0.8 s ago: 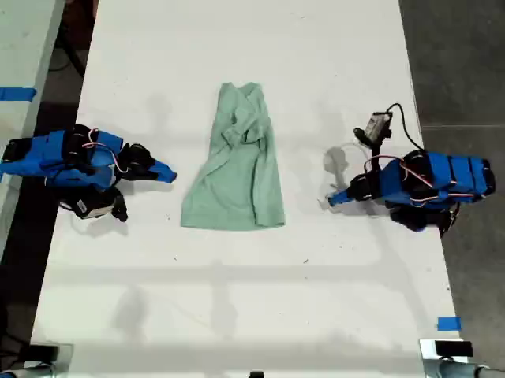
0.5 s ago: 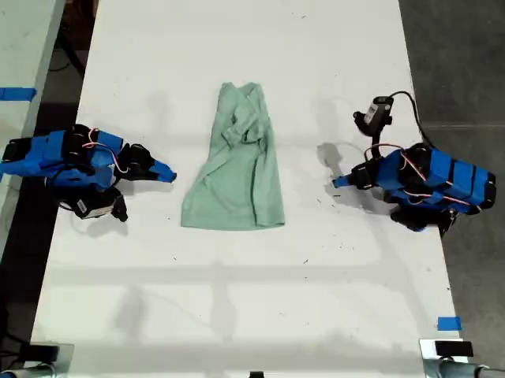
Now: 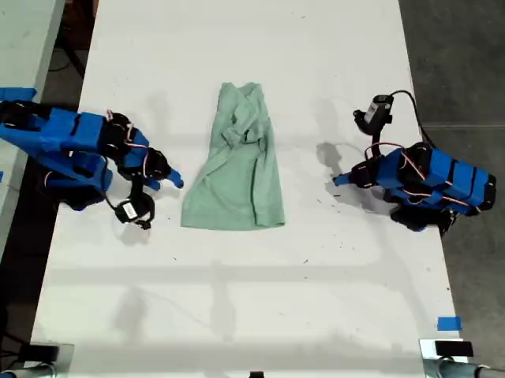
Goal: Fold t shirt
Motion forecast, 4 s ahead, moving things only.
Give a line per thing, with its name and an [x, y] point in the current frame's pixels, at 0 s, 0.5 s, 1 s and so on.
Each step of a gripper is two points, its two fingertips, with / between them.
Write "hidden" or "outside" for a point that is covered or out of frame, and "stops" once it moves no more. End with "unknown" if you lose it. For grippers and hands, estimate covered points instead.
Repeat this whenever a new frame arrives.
left gripper: [181, 186]/[158, 188] [206, 205]/[183, 199] [213, 209]/[196, 205] [220, 214]/[209, 211] [227, 218]/[222, 217] [222, 198]/[200, 201] [205, 184]/[179, 190] [182, 176]/[169, 183] [178, 169]/[173, 174]

